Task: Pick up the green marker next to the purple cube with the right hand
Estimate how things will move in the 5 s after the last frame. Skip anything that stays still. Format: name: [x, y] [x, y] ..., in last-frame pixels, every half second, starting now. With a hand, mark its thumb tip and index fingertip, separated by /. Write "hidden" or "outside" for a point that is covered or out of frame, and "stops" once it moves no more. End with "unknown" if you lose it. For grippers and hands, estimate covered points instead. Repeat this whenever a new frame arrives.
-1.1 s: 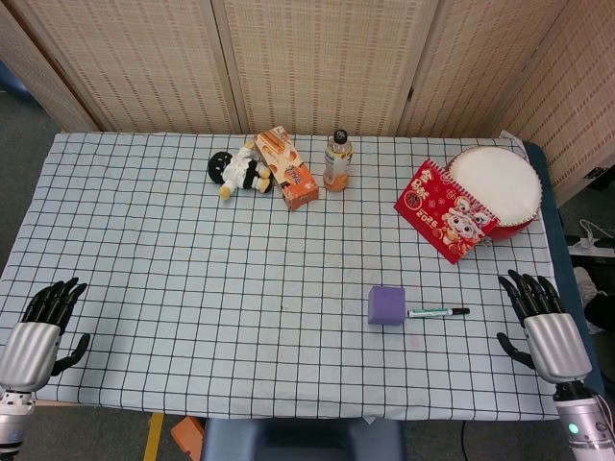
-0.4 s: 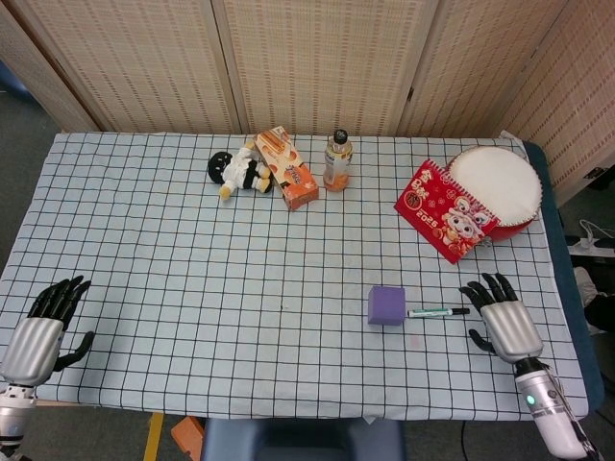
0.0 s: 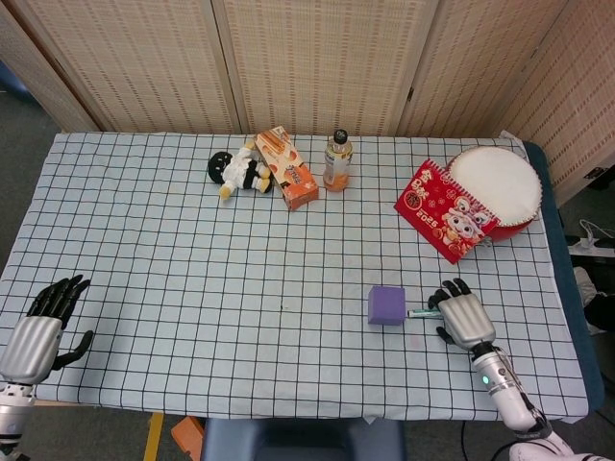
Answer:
green marker with black cap: [439, 312] [439, 312] [440, 318] [445, 323] [448, 322] [457, 305] [430, 304] [403, 299] [364, 302] [347, 314] [333, 318]
purple cube: [386, 305] [386, 305] [386, 305] [386, 305] [386, 305] [386, 305] [381, 306] [354, 306] [317, 314] [301, 323] [287, 324]
right robot hand: [439, 328]/[430, 305] [434, 324]/[429, 304] [433, 324]/[429, 307] [437, 327]/[432, 311] [441, 325]/[437, 311] [452, 309]/[449, 294] [421, 309]/[414, 293] [393, 306]/[386, 289] [355, 309]/[347, 293] [338, 321]/[329, 304] [325, 324]/[315, 307]

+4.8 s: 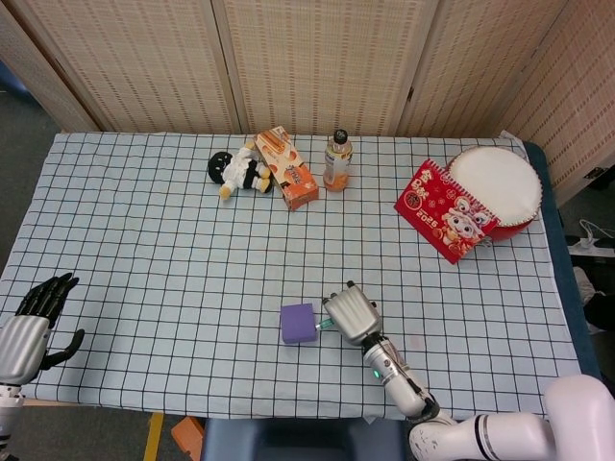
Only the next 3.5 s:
green marker with black cap: [344, 317] [319, 318] [286, 312] [265, 314] [324, 307] [373, 310] [380, 315] [385, 318]
purple cube: [298, 324] [273, 323] [241, 321] [212, 324] stops
right robot hand: [335, 324]/[327, 307] [311, 324]/[301, 306] [276, 318]/[268, 301] [256, 320]/[247, 302] [315, 313]/[306, 294] [370, 314]/[362, 288] [420, 317]/[414, 276] [453, 319]/[449, 267]

